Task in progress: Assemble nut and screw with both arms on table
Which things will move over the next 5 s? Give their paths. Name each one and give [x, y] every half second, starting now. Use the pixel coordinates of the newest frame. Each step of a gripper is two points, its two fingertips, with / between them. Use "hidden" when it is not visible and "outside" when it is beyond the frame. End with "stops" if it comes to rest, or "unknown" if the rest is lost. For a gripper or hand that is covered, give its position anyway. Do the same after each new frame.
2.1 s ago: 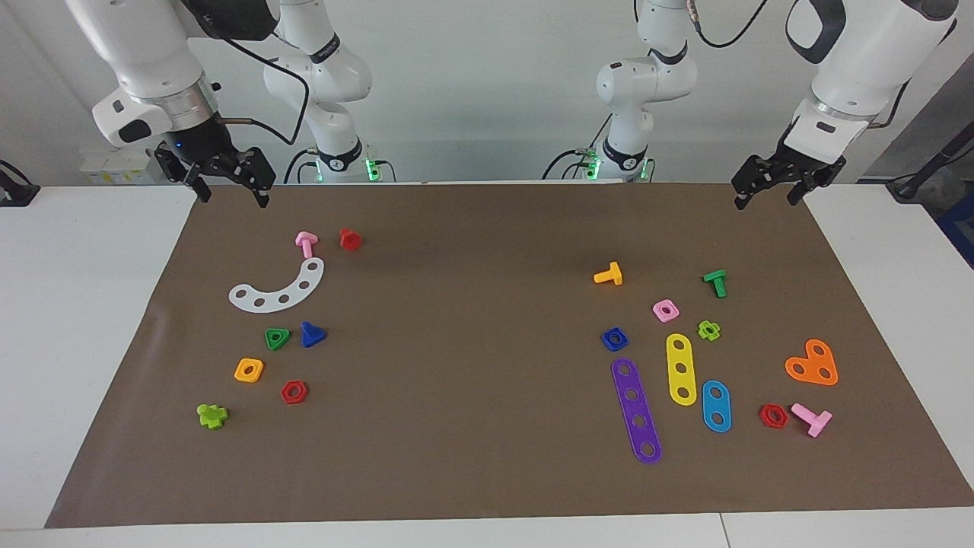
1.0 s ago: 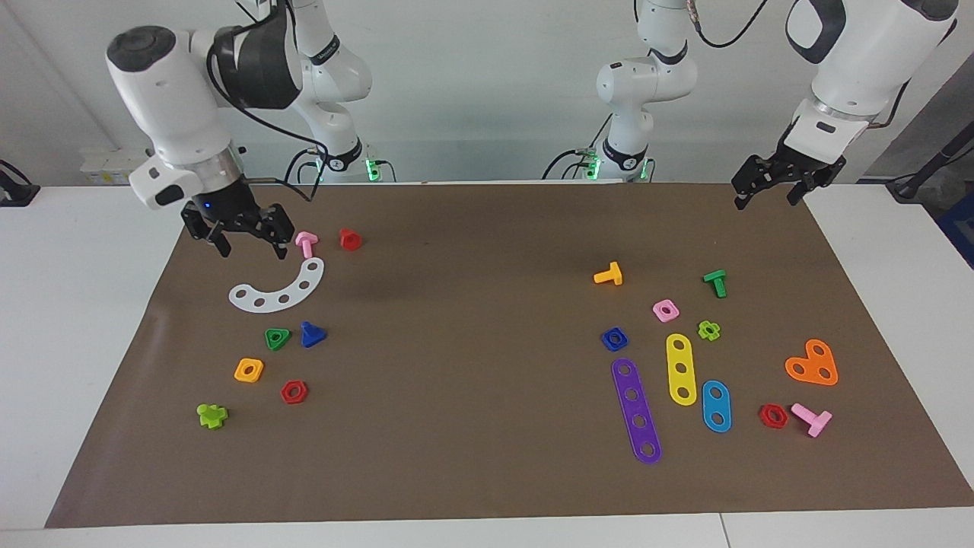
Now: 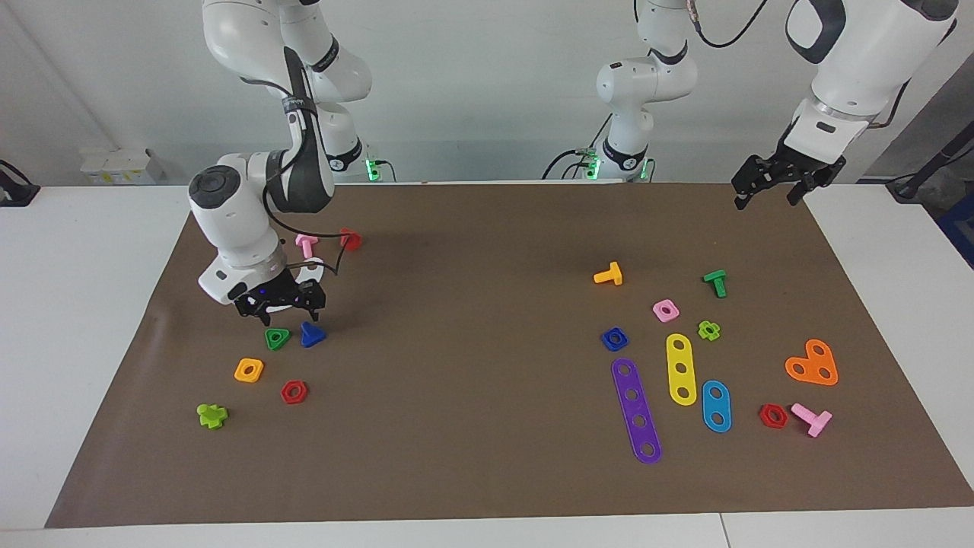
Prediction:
blue triangular-head screw: [312, 335] [312, 335] [310, 335] [306, 335] [329, 326] [400, 311] [466, 312] [495, 326] [500, 332] stops
robot's left gripper: [743, 204]/[792, 199] [743, 204]/[792, 199] [743, 204]/[792, 199] [743, 204]/[792, 199] [743, 204]/[792, 199] [742, 204]/[791, 199] [739, 204]/[788, 200] [737, 204]/[787, 200] [731, 207]/[781, 209] [724, 215]/[772, 216] [655, 268]/[697, 266]
robot's right gripper: [277, 331]/[314, 327] [288, 332]/[314, 329] [292, 331]/[315, 328] [300, 331]/[309, 330] [304, 321]/[313, 321] [406, 299]/[415, 300] [473, 307]/[482, 307] [491, 323]/[500, 324] [488, 325]/[514, 327] [402, 304]/[448, 313] [287, 263]/[337, 274]

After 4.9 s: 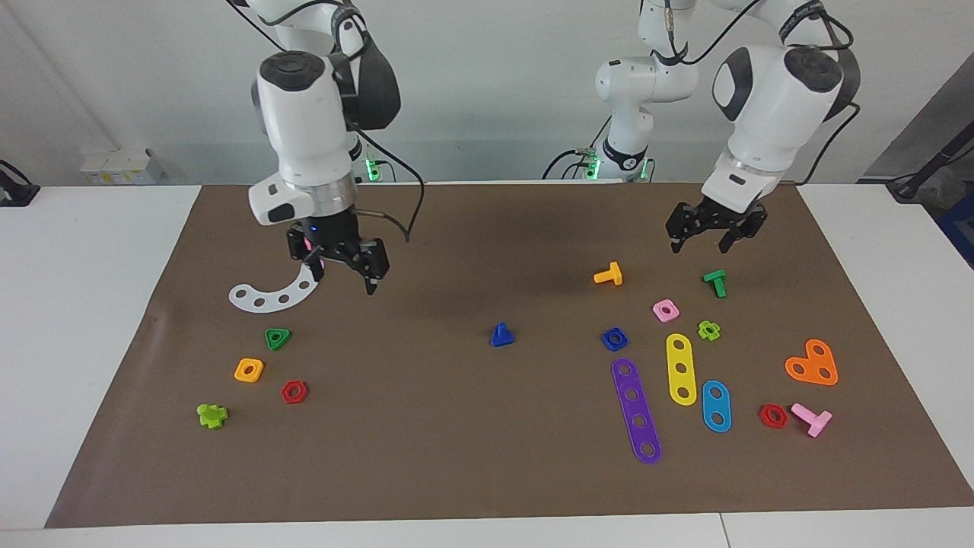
blue square nut: [613, 338] [613, 338] [613, 338] [614, 339] [615, 339] [617, 339] [611, 339] [571, 335] [530, 331] [514, 325] [507, 326]
robot's left gripper: [675, 250]/[720, 250] [624, 304]/[662, 297] [608, 336]/[639, 324] [604, 345]/[630, 333] [604, 342]/[626, 332] [605, 340]/[622, 333] [611, 344]/[630, 338] [557, 340]/[578, 336] [519, 331]/[540, 329] [499, 324]/[520, 323] [495, 326]/[515, 325]
robot's right gripper: [319, 278]/[368, 290] [236, 223]/[288, 232] [234, 218]/[286, 224] [210, 203]/[265, 208] stops

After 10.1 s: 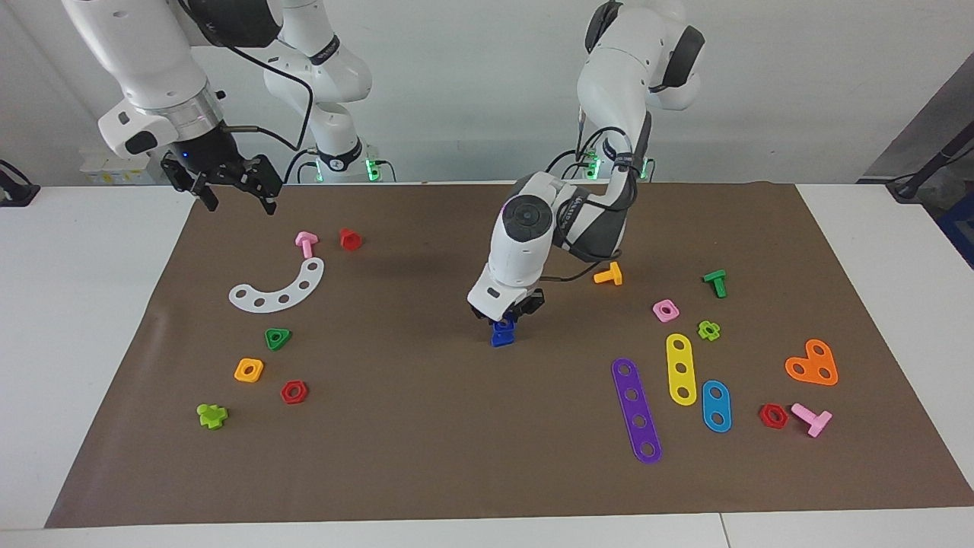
robot's left gripper: [491, 321]/[512, 319] [491, 322]/[512, 320] [490, 325]/[511, 323] [492, 324]/[513, 321] [493, 323]/[513, 321] [491, 326]/[511, 324] [485, 326]/[519, 322] [506, 332]/[548, 324] [640, 307]/[685, 298] [711, 280]/[758, 278] [724, 238]/[773, 237]

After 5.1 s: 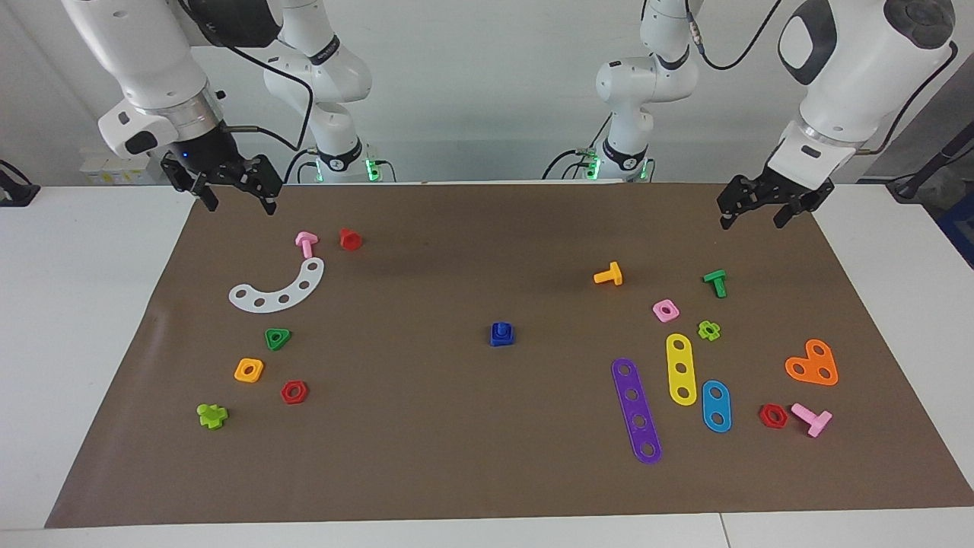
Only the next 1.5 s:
robot's left gripper: [727, 226]/[777, 224] [725, 207]/[775, 205] stops

